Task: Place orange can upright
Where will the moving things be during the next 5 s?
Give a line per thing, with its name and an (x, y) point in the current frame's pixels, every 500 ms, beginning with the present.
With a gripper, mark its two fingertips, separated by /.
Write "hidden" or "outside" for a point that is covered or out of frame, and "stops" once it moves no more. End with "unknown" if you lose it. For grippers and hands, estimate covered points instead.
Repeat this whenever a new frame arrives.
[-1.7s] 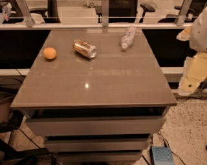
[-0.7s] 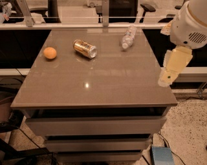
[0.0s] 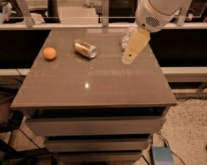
orange soda can: (85, 49) (85, 49) (85, 49) (85, 49) (85, 49) (85, 49) (85, 49) (85, 48) (85, 47) (86, 45) (88, 44)
robot gripper: (126, 61)/(138, 19) (123, 60)/(137, 19) (111, 53)/(127, 18) (96, 47)/(113, 19) (83, 48)/(101, 24) (75, 51)/(96, 29) (71, 54)/(92, 34) (71, 55)/(90, 37) (74, 52)/(88, 37) (76, 49)/(87, 37) (78, 45)/(86, 35)

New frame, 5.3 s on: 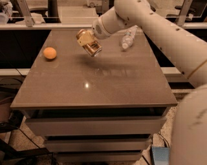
orange soda can: (89, 43) (93, 44) (97, 41) (102, 35) (106, 35) (111, 41) (118, 46) (123, 49) (127, 53) (130, 55) (133, 58)
robot gripper: (80, 43)/(86, 34) (83, 43)/(90, 35) (88, 39)/(95, 32) (93, 32)/(101, 26) (98, 33)/(107, 26) (104, 39)/(113, 32) (111, 44)/(120, 37) (116, 48)/(125, 41) (122, 52)/(129, 44) (125, 55)/(132, 47) (128, 58)/(136, 49)

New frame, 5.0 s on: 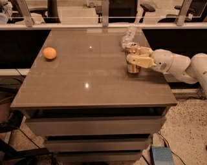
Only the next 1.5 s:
orange soda can: (133, 58) (136, 59) (140, 61) (140, 61)
robot gripper: (128, 58)/(136, 49) (130, 60)/(138, 48) (134, 65)/(143, 46) (141, 70)/(148, 46)

